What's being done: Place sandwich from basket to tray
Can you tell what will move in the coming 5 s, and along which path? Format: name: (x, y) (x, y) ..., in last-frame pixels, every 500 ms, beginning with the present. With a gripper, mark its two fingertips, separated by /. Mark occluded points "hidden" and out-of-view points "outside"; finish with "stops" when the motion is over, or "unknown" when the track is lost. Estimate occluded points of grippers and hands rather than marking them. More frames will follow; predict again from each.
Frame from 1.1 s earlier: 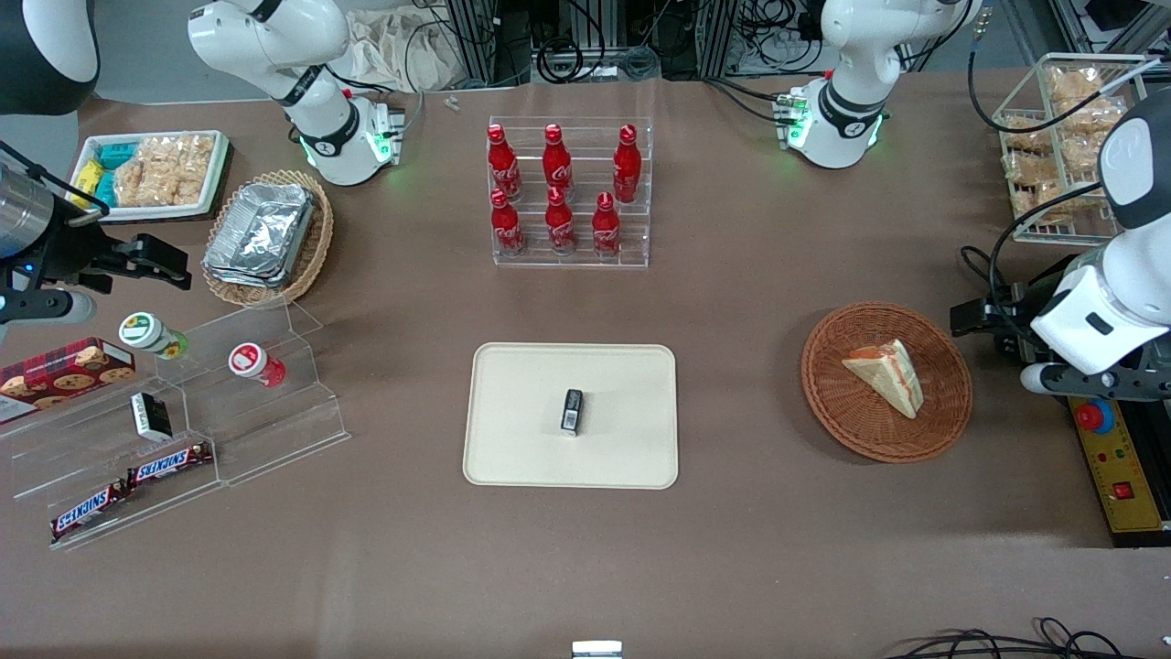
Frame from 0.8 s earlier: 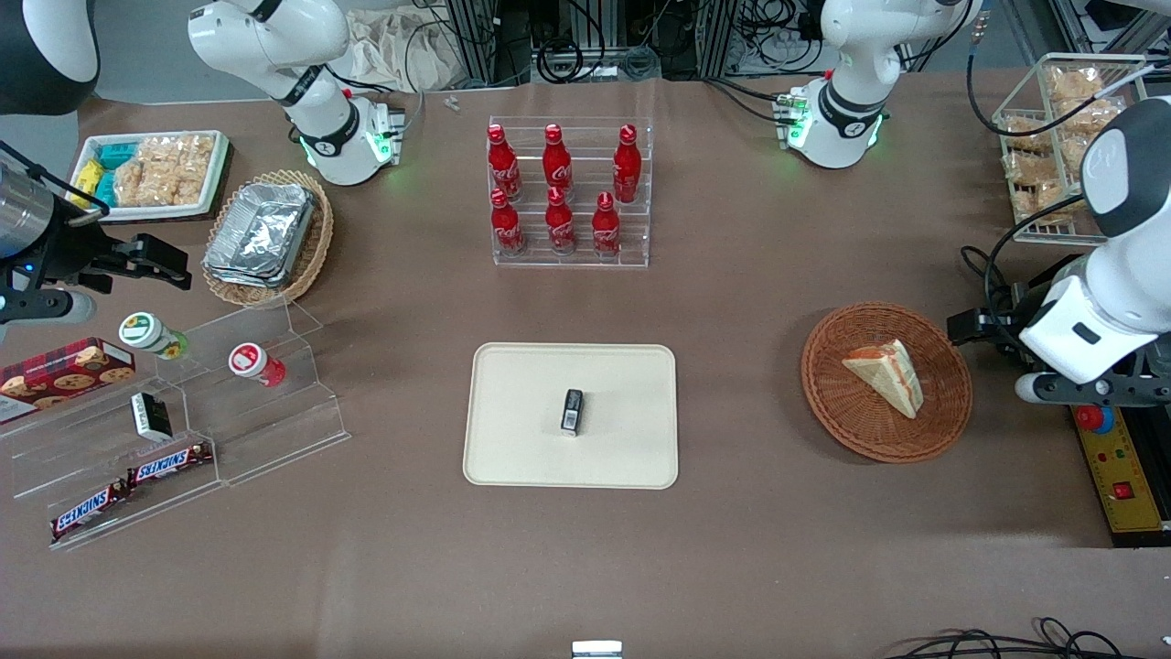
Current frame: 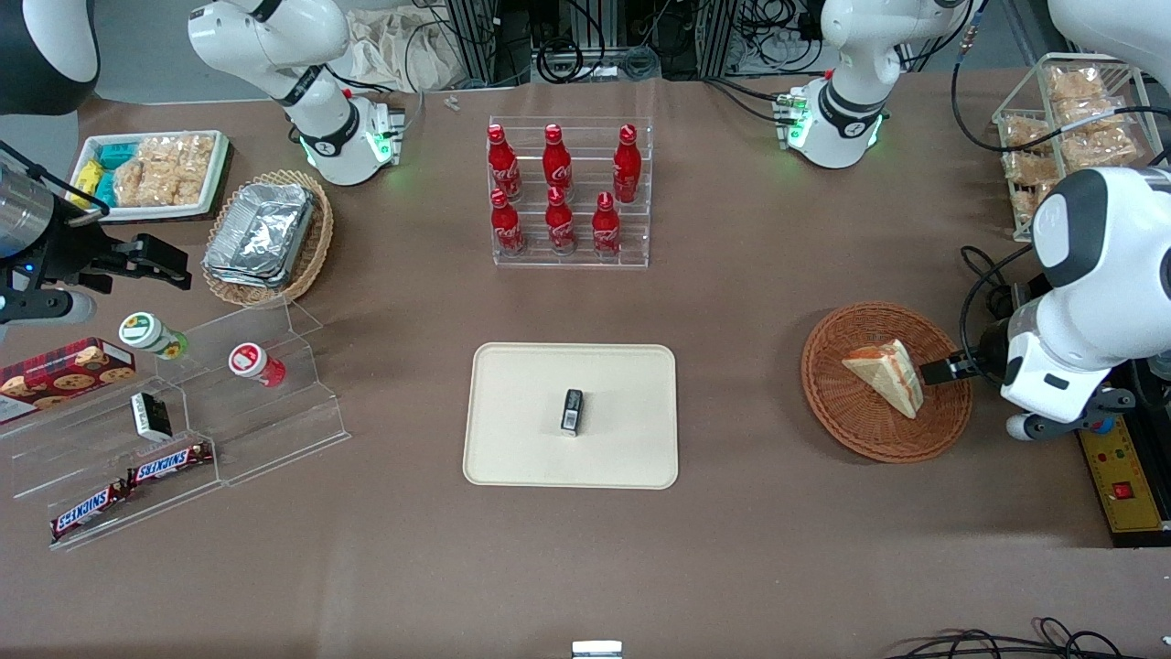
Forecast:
triangular sandwich: (887, 375) (887, 375) (887, 375) (887, 375) (895, 375) (930, 375) (827, 373) (708, 371) hidden hidden hidden
right gripper: (920, 368)/(924, 381) (903, 378)/(911, 393) (886, 388)/(897, 406) (879, 381)/(890, 400) (888, 376)/(899, 393) (927, 370)/(937, 390) (819, 364)/(827, 384) (693, 358)/(701, 377) (616, 371)/(626, 387) (618, 398)/(631, 413) (674, 403)/(686, 418)

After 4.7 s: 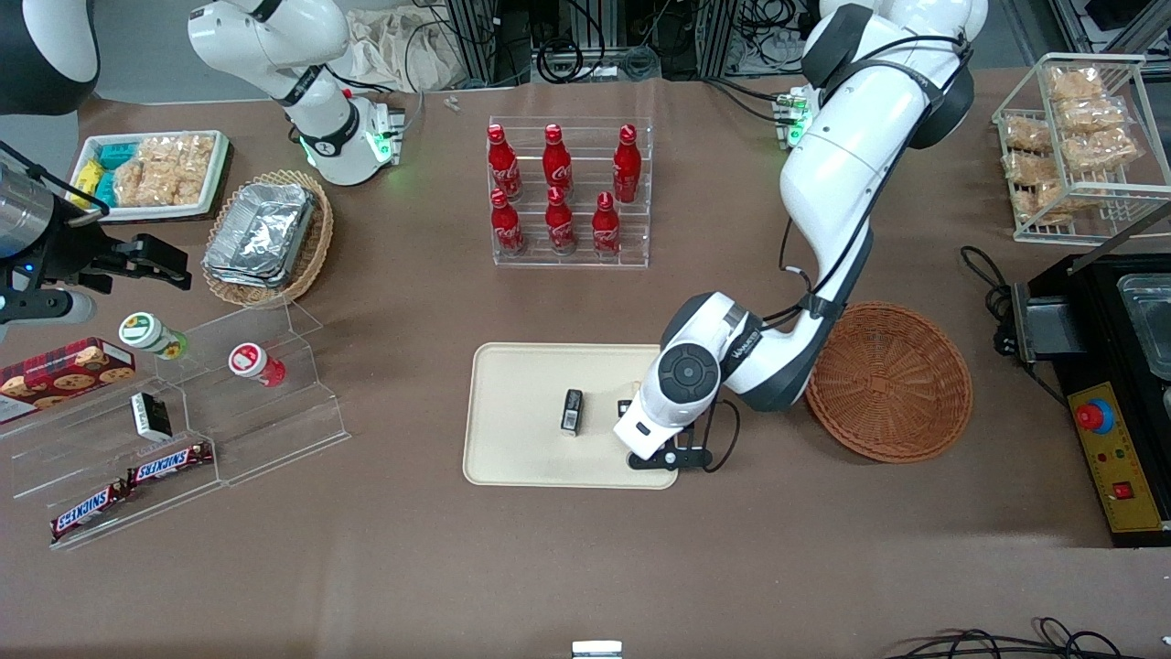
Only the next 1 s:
right gripper: (622, 406)/(637, 421) (722, 399)/(732, 415) (823, 392)/(826, 409)

